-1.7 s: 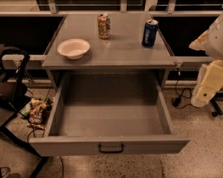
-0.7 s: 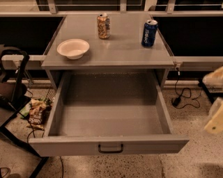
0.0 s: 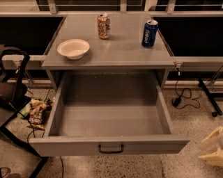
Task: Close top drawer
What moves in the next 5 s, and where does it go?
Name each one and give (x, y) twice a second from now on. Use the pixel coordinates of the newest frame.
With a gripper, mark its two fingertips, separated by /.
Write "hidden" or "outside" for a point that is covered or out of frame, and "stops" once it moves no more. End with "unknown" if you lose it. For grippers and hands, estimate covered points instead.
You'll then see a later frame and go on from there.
gray drawer with black handle: (110, 110) (110, 110) (110, 110) (110, 110) (110, 107) (110, 103) (110, 98) (110, 93) (110, 88) (110, 84) (110, 82)
white gripper with yellow fingers: (199, 146)/(198, 157) (186, 168)/(186, 173) (178, 174)/(178, 177) (158, 163)/(157, 166) (147, 151)/(146, 155) (142, 144)/(141, 147) (140, 138)/(139, 142) (135, 127)/(134, 130) (129, 113)/(129, 116) (126, 104)/(125, 107) (124, 102)/(123, 105)

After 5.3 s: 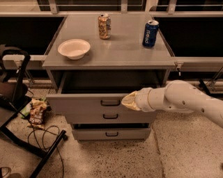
gray drawer with black handle: (110, 80) (110, 79) (110, 77) (110, 74) (110, 74) (110, 73) (110, 73) (110, 71) stops
white gripper with yellow fingers: (122, 100)/(121, 103) (120, 105)/(119, 108) (119, 103)/(118, 106) (120, 101)/(118, 104) (120, 102)/(118, 105) (120, 102)/(118, 105) (121, 96)/(116, 113) (123, 92)/(117, 119) (124, 92)/(117, 118) (130, 97)/(125, 115) (136, 102)/(133, 112)

